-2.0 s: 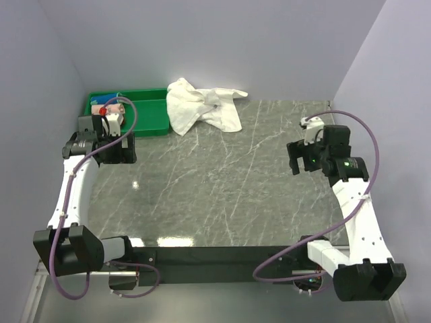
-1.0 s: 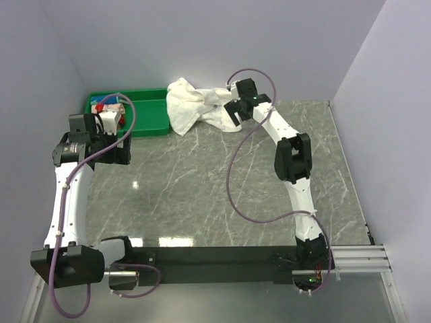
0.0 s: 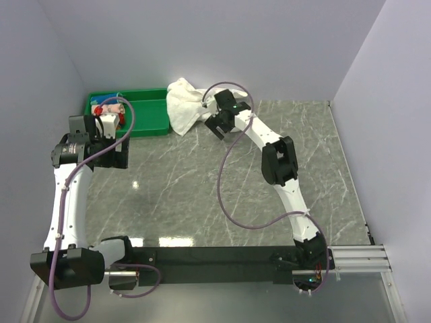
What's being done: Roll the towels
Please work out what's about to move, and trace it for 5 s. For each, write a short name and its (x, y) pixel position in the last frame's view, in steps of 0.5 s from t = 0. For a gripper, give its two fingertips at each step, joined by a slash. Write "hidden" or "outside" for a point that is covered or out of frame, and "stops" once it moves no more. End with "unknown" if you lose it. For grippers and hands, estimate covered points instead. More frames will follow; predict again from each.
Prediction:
white towel: (201, 108) (201, 108) (201, 108) (201, 108) (201, 108) (205, 112) (213, 119) (236, 154) (252, 163) stops
robot's left gripper: (101, 159)/(127, 162) (97, 159)/(124, 161) (98, 159)/(125, 162) (101, 160)/(128, 163) (100, 167)/(126, 170) (97, 171)/(124, 173) (94, 173)/(122, 174) (115, 171)/(139, 176) (195, 150)/(208, 163) (244, 144)/(256, 154) (252, 149)/(264, 155)
robot's right gripper: (220, 136)/(232, 124) (237, 131)/(237, 130) (246, 140)/(246, 140) (228, 122)/(236, 119) (216, 119)/(226, 120) (219, 124)/(226, 127) (233, 145)/(238, 146) (257, 186)/(257, 186) (286, 178)/(299, 177) (288, 182)/(298, 183) (288, 177)/(293, 178)

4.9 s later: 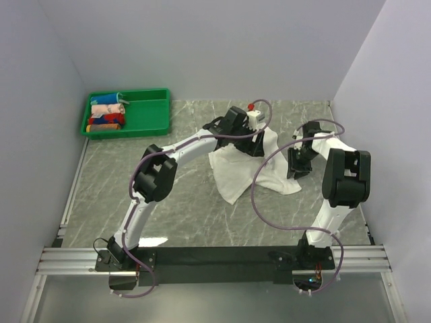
white towel: (251, 164) (249, 163) (243, 163) (244, 164) (234, 163) (218, 164) (199, 168) (191, 170) (192, 168) (179, 180) (175, 186)
robot's left gripper: (252, 149)/(264, 155) (245, 152)/(245, 152) (196, 140)/(198, 141) (245, 141)/(255, 157) (229, 148)/(230, 149) (110, 158)/(110, 159) (106, 157)/(120, 171) (182, 165)/(191, 183) (185, 173)/(185, 173) (123, 178)/(123, 178) (130, 201)/(131, 202)
robot's right gripper: (288, 177)/(293, 178) (290, 178)/(290, 178) (288, 182)/(288, 182) (283, 182)/(283, 182) (286, 182)/(286, 182) (293, 183)/(293, 183) (284, 174)/(290, 173) (246, 171)/(253, 170) (251, 171)/(251, 171) (254, 171)/(254, 171) (221, 148)/(231, 144)

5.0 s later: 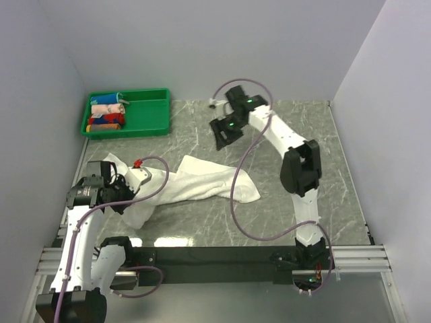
white towel: (175, 186) (175, 186) (175, 185) (197, 178) (212, 165) (198, 145) (192, 147) (197, 188) (201, 197) (200, 185) (201, 179)
robot's left gripper: (130, 201)/(131, 203) (131, 206)/(133, 207) (130, 205)/(133, 208) (128, 198)/(128, 198) (95, 180)/(95, 180) (73, 124)/(73, 124) (62, 135)/(62, 135) (70, 143)/(70, 143) (119, 149)/(120, 149) (106, 139)/(114, 139) (121, 163)/(123, 163)
robot's right gripper: (217, 150)/(226, 145) (192, 167)/(201, 160) (204, 161)/(204, 161) (251, 153)/(251, 153) (287, 135)/(287, 135) (291, 107)/(291, 107) (319, 127)/(319, 127) (310, 142)/(310, 142) (283, 140)/(283, 140) (283, 135)/(287, 134) (287, 173)/(287, 173)

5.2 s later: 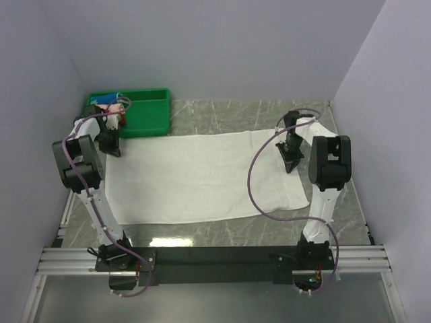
white towel: (202, 178) (201, 171) (201, 172) (201, 172) (202, 174) (203, 175) (203, 176) (204, 185) (204, 188) stops
robot's left gripper: (118, 156)/(120, 156) (115, 154)/(123, 154) (106, 198)/(110, 198) (103, 210)/(106, 210) (100, 210)/(103, 210) (94, 184)/(99, 185) (111, 178)/(114, 179) (111, 197)/(113, 198) (95, 140)/(106, 140) (98, 135)/(110, 134) (105, 140)/(117, 137)
robot's right gripper: (288, 172)/(289, 172) (284, 169)/(288, 168) (290, 185)/(290, 185) (295, 192)/(295, 192) (300, 199)/(300, 199) (290, 170)/(293, 169) (283, 167)/(284, 166) (288, 182)/(289, 181) (291, 132)/(295, 131) (289, 148)/(295, 147) (291, 149)/(291, 149)

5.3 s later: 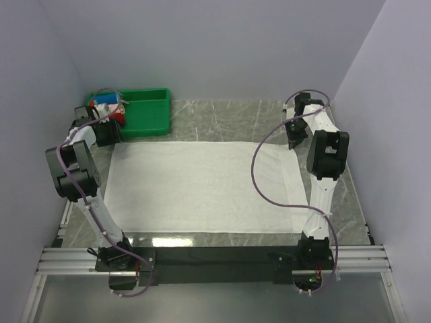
white towel: (204, 188) (204, 188) (204, 188) (204, 188) (204, 184) (202, 167) (202, 158) (201, 169) (201, 170) (203, 174) (202, 175)
robot's left gripper: (112, 143)/(123, 140) (112, 145)/(122, 143) (116, 144)/(123, 142) (120, 144)/(120, 144) (116, 134)/(116, 134) (110, 122)/(110, 122) (104, 110)/(105, 110) (100, 148)/(100, 148) (102, 163)/(102, 163) (103, 171)/(103, 171) (105, 173)/(106, 173)
robot's right gripper: (291, 149)/(291, 149) (290, 149)/(290, 149) (290, 149)/(290, 149) (289, 149)/(289, 149) (291, 141)/(291, 141) (294, 128)/(294, 128) (296, 120)/(296, 120) (296, 145)/(296, 145) (296, 163)/(296, 163) (299, 175)/(299, 175) (299, 178)/(299, 178)

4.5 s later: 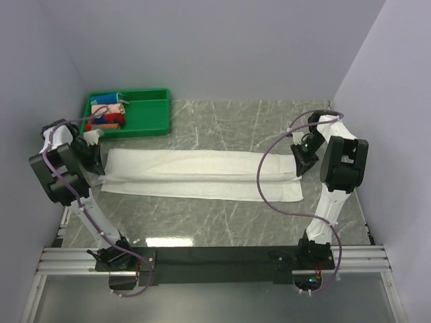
robot's left gripper: (104, 174)/(104, 174) (105, 172)/(105, 172) (98, 168)/(98, 168) (103, 179)/(103, 179) (100, 149)/(100, 149) (102, 127)/(102, 127) (100, 160)/(101, 160) (104, 172)/(104, 172) (105, 168)/(105, 168) (102, 163)/(102, 163) (104, 174)/(105, 174)
robot's right gripper: (299, 176)/(299, 176) (299, 178)/(299, 178) (302, 176)/(302, 176) (301, 187)/(301, 187) (301, 170)/(301, 170) (302, 155)/(302, 155) (300, 182)/(300, 182) (299, 187)/(299, 187) (297, 169)/(297, 169) (302, 165)/(302, 165) (300, 180)/(300, 180)

